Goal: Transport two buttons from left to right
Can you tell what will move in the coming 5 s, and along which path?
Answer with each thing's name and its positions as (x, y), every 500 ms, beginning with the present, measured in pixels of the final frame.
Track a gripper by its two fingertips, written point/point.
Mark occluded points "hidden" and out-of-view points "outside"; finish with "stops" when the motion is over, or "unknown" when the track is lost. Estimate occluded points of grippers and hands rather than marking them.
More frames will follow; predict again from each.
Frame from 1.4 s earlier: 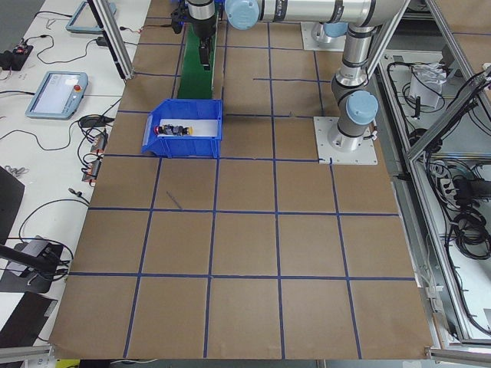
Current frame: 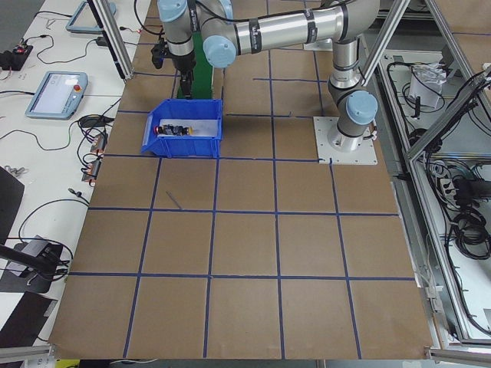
red push button: (163, 130) (163, 130) (163, 130) (163, 129) (163, 129) (162, 128) (162, 119) (164, 96) (173, 87) (183, 78) (187, 76)
robot's left gripper: (191, 98)/(193, 81) (178, 117)/(179, 100) (171, 128)/(173, 111) (168, 134)/(170, 117) (169, 137)/(171, 121) (170, 135)/(171, 126) (166, 125)/(167, 119) (172, 97)/(172, 91) (183, 74)/(183, 68) (189, 76)/(189, 71) (192, 79)/(192, 74)

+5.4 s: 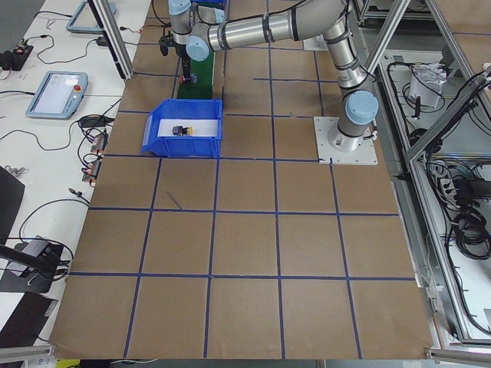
yellow push button: (183, 130) (183, 130) (183, 130) (183, 130) (183, 130) (183, 130) (183, 130) (181, 128) (179, 125) (180, 117) (183, 101)
robot's left gripper: (189, 82)/(188, 71) (167, 104)/(170, 88) (166, 124)/(170, 109) (172, 130)/(174, 120) (175, 134)/(177, 123) (175, 135)/(177, 124) (176, 136)/(178, 126) (175, 134)/(176, 127) (172, 129)/(174, 122) (173, 121)/(174, 114) (177, 106)/(178, 99)

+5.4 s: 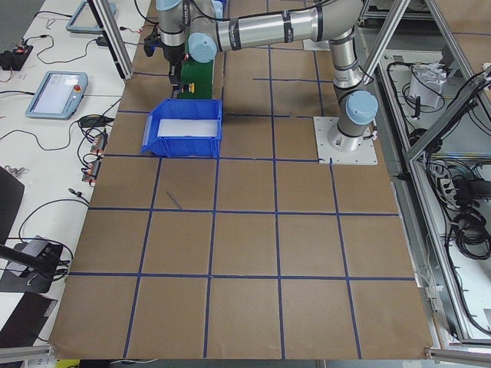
yellow push button: (185, 88) (186, 82) (188, 79) (189, 85) (189, 86) (189, 86) (189, 86) (189, 84) (189, 82) (190, 80) (190, 78)
robot's left gripper: (177, 91)/(178, 84) (179, 81)/(180, 75) (182, 82)/(183, 76) (182, 89)/(183, 83) (183, 93)/(184, 87) (182, 94)/(183, 81) (184, 82)/(185, 68) (192, 68)/(192, 54) (198, 70)/(198, 55) (205, 73)/(203, 58) (203, 73)/(203, 57)
robot's right gripper: (213, 14)/(213, 4) (201, 33)/(201, 22) (197, 42)/(196, 31) (195, 47)/(194, 36) (192, 51)/(191, 40) (191, 50)/(191, 44) (192, 42)/(191, 39) (195, 15)/(193, 12) outside outside outside

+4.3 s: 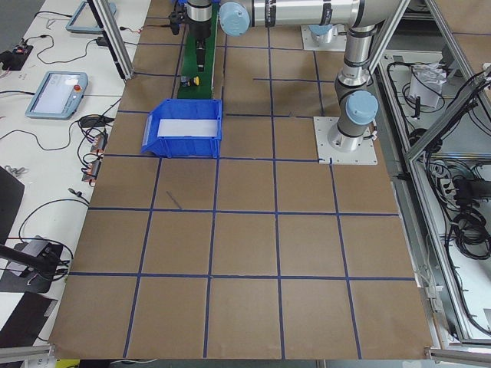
yellow push button: (189, 81) (190, 79) (191, 76) (191, 74) (191, 72) (192, 70) (192, 68) (192, 66) (192, 64) (193, 62) (193, 60)
robot's left gripper: (203, 73)/(202, 58) (203, 72)/(202, 57) (204, 73)/(206, 58) (208, 74)/(210, 59) (207, 72)/(208, 55) (203, 74)/(204, 58) (206, 74)/(206, 58) (207, 74)/(207, 58) (212, 69)/(211, 53) stops

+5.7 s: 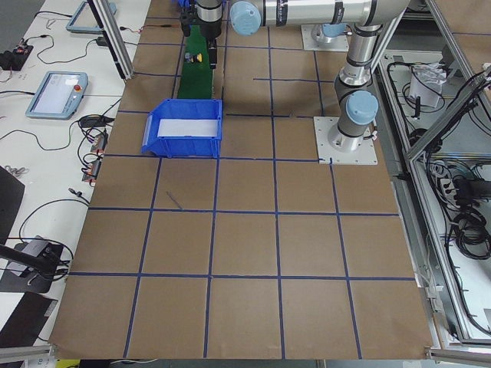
robot's right gripper: (190, 9)/outside (194, 27)/(194, 18) (191, 38)/(191, 29) (187, 49)/(189, 39) (186, 54)/(188, 45) (187, 54)/(187, 47) (185, 44)/(185, 39) (189, 17)/(187, 13) outside outside outside

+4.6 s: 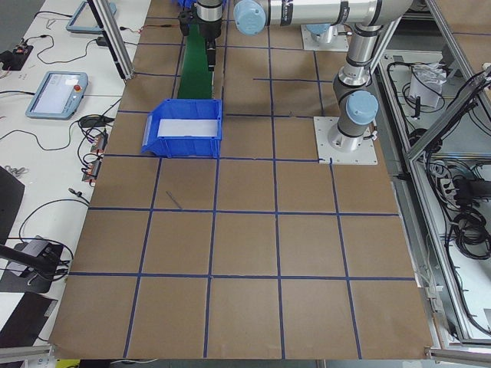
robot's right gripper: outside outside outside outside outside outside outside outside outside outside (172, 4)/outside

